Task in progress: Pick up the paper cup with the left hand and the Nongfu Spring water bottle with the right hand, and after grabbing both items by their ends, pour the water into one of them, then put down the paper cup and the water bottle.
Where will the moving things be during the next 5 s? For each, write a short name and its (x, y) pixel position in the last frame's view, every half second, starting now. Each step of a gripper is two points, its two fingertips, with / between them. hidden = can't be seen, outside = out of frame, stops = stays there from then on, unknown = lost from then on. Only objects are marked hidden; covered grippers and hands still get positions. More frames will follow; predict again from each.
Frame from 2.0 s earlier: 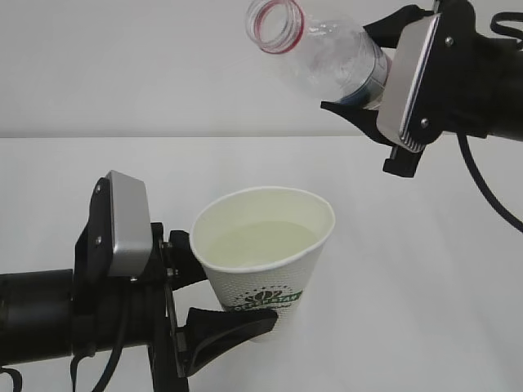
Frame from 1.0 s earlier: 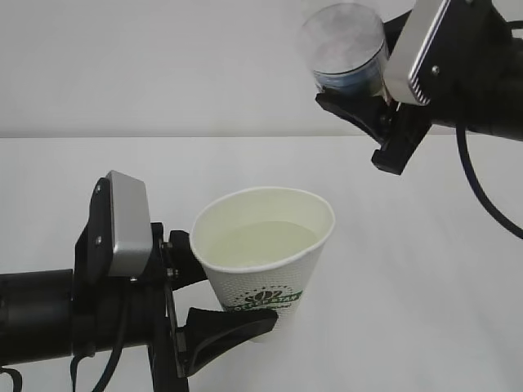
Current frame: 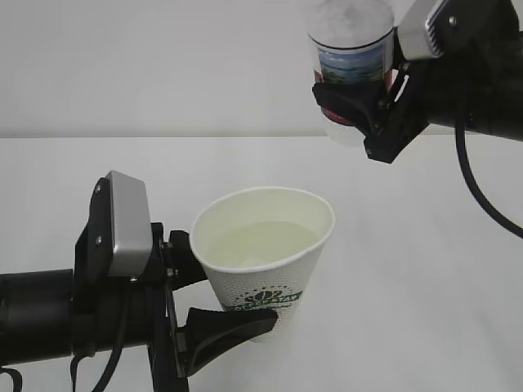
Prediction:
clear water bottle with red label: (351, 45) (355, 41) (360, 36) (364, 29) (376, 33) (392, 31) (440, 21) (468, 29) (479, 54) (491, 75) (494, 89)
robot's right gripper: (322, 100)/(350, 59) (320, 96)/(351, 63) (320, 95)/(351, 63) (322, 84)/(355, 59) (334, 86)/(368, 65) (349, 83)/(385, 62) (405, 65)/(445, 50) (425, 65)/(465, 51) (432, 92)/(473, 79) (453, 114)/(496, 106) (448, 130)/(490, 124)

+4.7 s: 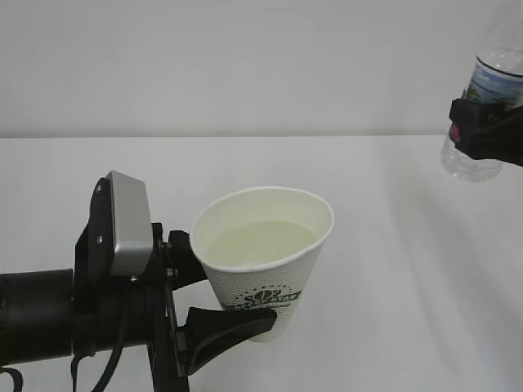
white paper cup: (262, 256) (262, 256) (261, 254) (255, 241) (237, 212) (212, 178) (172, 149) (133, 134) (90, 124) (46, 114) (34, 112)
clear water bottle with red label: (497, 82) (491, 95) (489, 102) stops
robot's left gripper: (248, 264)/(266, 310) (248, 264)/(266, 310) (247, 261)/(265, 305) (244, 255)/(263, 297) (227, 224)/(251, 255) (204, 198)/(232, 223) (166, 171)/(199, 187) (130, 159)/(165, 171) (86, 148)/(122, 156) (40, 140)/(78, 145) (10, 136)/(48, 139)
robot's right gripper: (455, 116)/(498, 109) (445, 137)/(487, 131) (444, 141)/(486, 135) (446, 137)/(487, 132) (447, 132)/(489, 126) stops

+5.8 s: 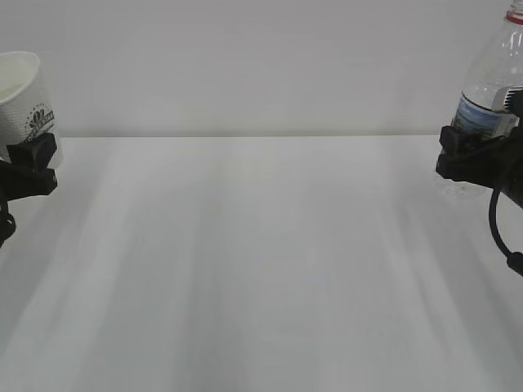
white paper cup: (20, 110) (30, 115) (41, 120) (46, 127) (44, 136) (51, 156) (57, 158) (59, 163) stops
robot's left gripper: (7, 136)/(45, 138) (21, 134)/(58, 136) (42, 144)/(76, 145) (30, 149)/(63, 147) (38, 158)/(69, 156) (47, 180)/(76, 177) (51, 180)/(85, 178) (45, 188)/(88, 185) (32, 204)/(77, 200) (14, 194)/(61, 191) outside/(34, 186)

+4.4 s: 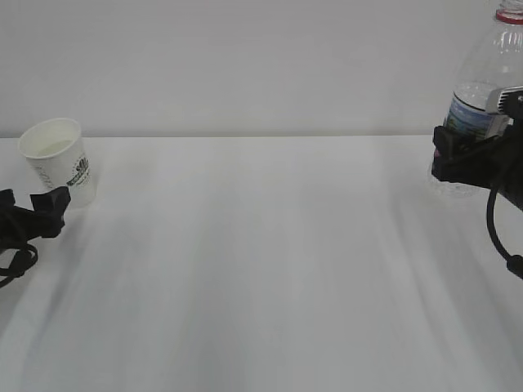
clear water bottle with red label: (480, 108) (480, 108) (479, 108) (478, 108) (472, 118) (457, 113) (439, 113) (428, 119) (425, 115) (420, 120) (416, 130)
robot's left gripper: (15, 196)/(62, 192) outside/(41, 187) outside/(6, 158) outside outside outside outside/(3, 154) outside/(4, 154) outside/(4, 154) outside/(8, 156) outside/(9, 156)
robot's right gripper: (437, 140)/(478, 133) (437, 140)/(478, 133) (436, 140)/(477, 133) (436, 140)/(477, 133) (430, 149)/(470, 142) (418, 140)/(456, 133) (404, 140)/(440, 133) (394, 147)/(428, 141) (393, 138)/(426, 131) (389, 142)/(421, 136) (386, 152)/(418, 146)

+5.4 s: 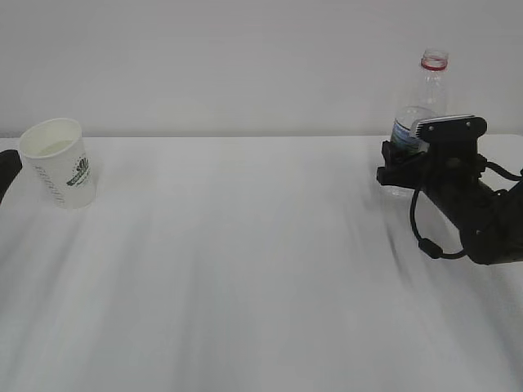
robot's left gripper: outside/(8, 156) outside/(8, 156) outside/(8, 156) outside/(2, 147) outside outside outside stops
robot's right gripper: (385, 152)/(420, 145) (386, 159)/(425, 152) (396, 148)/(437, 140) (417, 137)/(463, 128) (438, 118)/(488, 108) (465, 81)/(519, 70) (505, 53)/outside outside outside outside outside

